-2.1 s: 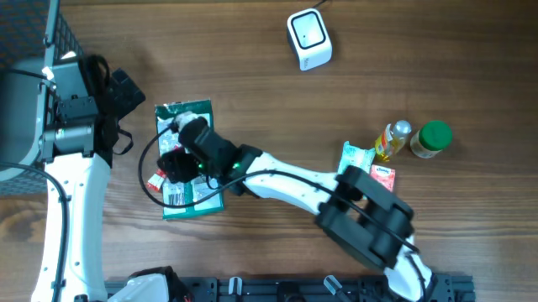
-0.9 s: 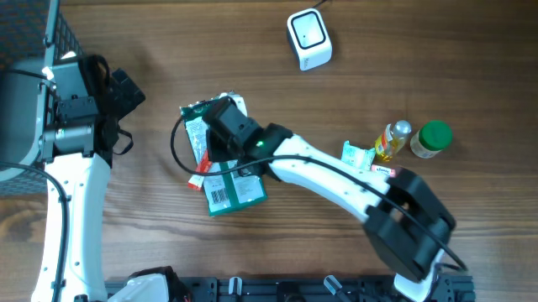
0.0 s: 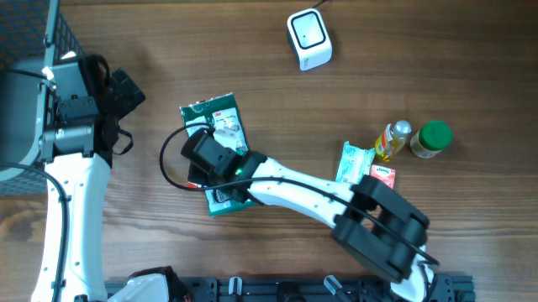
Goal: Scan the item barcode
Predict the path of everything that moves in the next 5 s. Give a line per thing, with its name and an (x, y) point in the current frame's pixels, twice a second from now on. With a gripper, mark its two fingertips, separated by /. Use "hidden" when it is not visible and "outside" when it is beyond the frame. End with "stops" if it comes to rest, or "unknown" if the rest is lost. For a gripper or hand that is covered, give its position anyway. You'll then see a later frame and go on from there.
red stick packet: (205, 160) (205, 158) (204, 156) (210, 155) (225, 161) (235, 170) (237, 167) (230, 170) (212, 161) (218, 163) (225, 164)
robot's right gripper: (193, 169)/(206, 172) (195, 173)/(208, 177) (201, 176)/(201, 177) (207, 157)/(207, 157) (245, 183)/(245, 183) (253, 183)/(254, 183) (256, 172)/(256, 171) (246, 178)/(246, 178) (230, 173)/(230, 173) (257, 176)/(257, 176) (243, 174)/(243, 174)

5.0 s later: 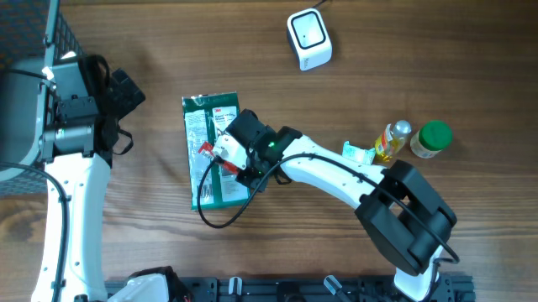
red stick packet: (225, 164) (223, 166) (218, 165) (225, 168) (232, 172) (232, 172) (232, 172) (233, 172) (237, 167) (243, 150) (248, 143)
robot's right gripper: (243, 174)/(243, 174) (236, 174)/(236, 174) (229, 172)/(229, 172) (245, 179)/(247, 176) (244, 176)/(253, 162) (245, 180)/(256, 169) (247, 183)/(256, 175) (252, 190)/(260, 182) (252, 189)/(252, 189) (256, 172)/(257, 172) (264, 164)/(264, 164)

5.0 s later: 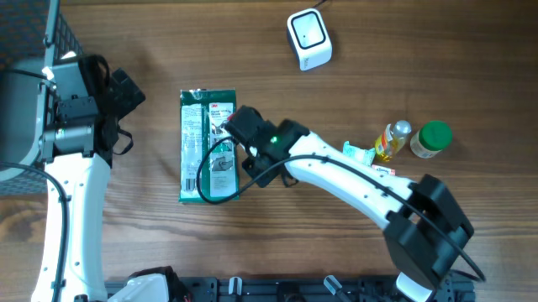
red stick packet: (248, 143) (286, 66) (319, 21) (329, 17) (327, 25) (326, 33) (329, 40) (332, 45) (343, 86) (353, 141) (357, 162)
robot's right gripper: (264, 164)/(264, 164) (295, 91)/(295, 90) (352, 28)/(352, 27) (343, 17)/(344, 16) (343, 38)/(343, 37) (346, 45)/(346, 45) (345, 53)/(345, 53) (347, 41)/(347, 40) (336, 92)/(337, 91) (348, 168)/(349, 167) (351, 182)/(361, 181)

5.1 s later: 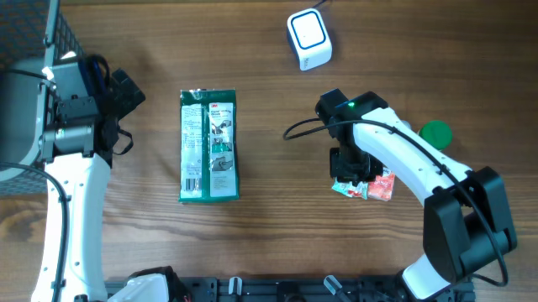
green 3M package: (208, 146) (208, 146) (208, 146) (208, 146) (208, 146) (208, 146) (209, 145) (217, 147) (231, 151) (234, 152) (260, 145)
robot's right gripper: (349, 181)/(362, 181) (305, 159)/(319, 161) (228, 171)/(250, 167) (213, 174)/(243, 166) (212, 174)/(245, 165) (213, 168)/(245, 160) (224, 174)/(243, 169) (259, 169)/(273, 166) (257, 153)/(275, 151) (224, 145)/(224, 145) (264, 147)/(264, 147)

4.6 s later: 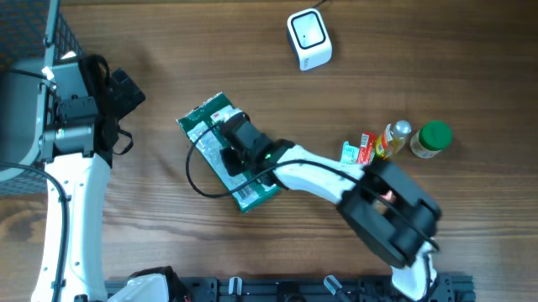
green 3M package: (234, 152) (266, 143) (266, 143) (266, 143) (266, 143) (261, 141) (253, 137) stops
robot's right gripper: (230, 151)/(230, 151) (269, 143)/(269, 143) (296, 149)/(297, 149) (293, 176)/(297, 176) (274, 169)/(286, 169) (262, 170)/(279, 170) (249, 167)/(269, 166) (258, 157)/(296, 153) (264, 147)/(302, 143) (263, 145)/(302, 142) (261, 143)/(300, 140)

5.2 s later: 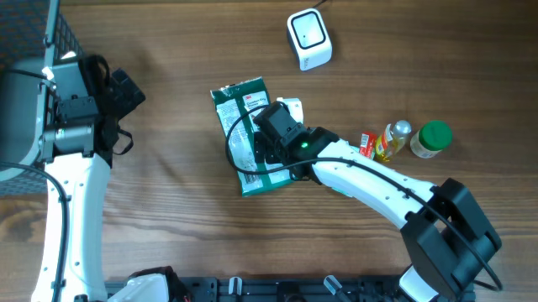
robot's right gripper: (261, 143)/(300, 140) (262, 147)/(300, 143) (261, 149)/(296, 143) (248, 146)/(283, 133) (258, 157)/(276, 149) (254, 161)/(272, 153) (253, 166)/(275, 156) (261, 162)/(261, 162) (262, 143)/(263, 143) stops

